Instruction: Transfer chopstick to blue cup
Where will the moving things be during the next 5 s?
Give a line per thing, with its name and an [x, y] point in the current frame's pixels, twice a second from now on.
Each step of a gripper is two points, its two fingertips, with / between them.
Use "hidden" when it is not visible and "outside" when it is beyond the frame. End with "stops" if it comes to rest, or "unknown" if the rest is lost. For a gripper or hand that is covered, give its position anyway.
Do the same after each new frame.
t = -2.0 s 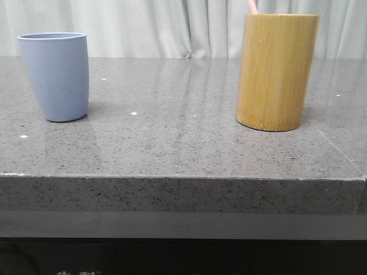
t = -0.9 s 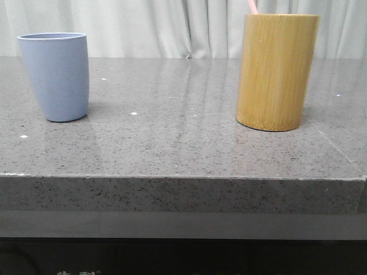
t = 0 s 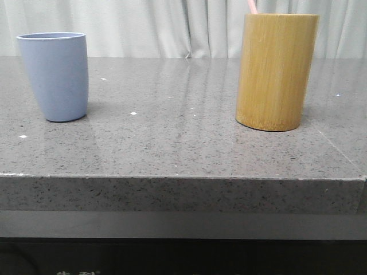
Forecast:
blue cup: [57, 76] [57, 76] [57, 76] [57, 76] [57, 76] [59, 76] [105, 73] [151, 69] [187, 68] [190, 73] [192, 78]
black gripper: outside outside outside outside [46, 2]/[94, 8] [66, 77]/[118, 79] [117, 72]/[154, 73] [168, 68]/[190, 68] [208, 64]/[218, 63] outside outside

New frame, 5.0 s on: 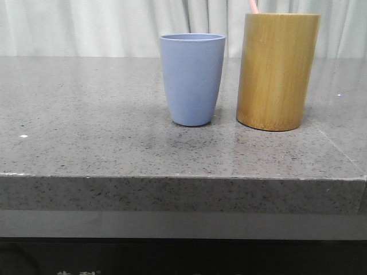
pink chopstick: [265, 47] [265, 47] [265, 47] [265, 47] [265, 47] [264, 44] [262, 41] hidden hidden [178, 25] [184, 41]

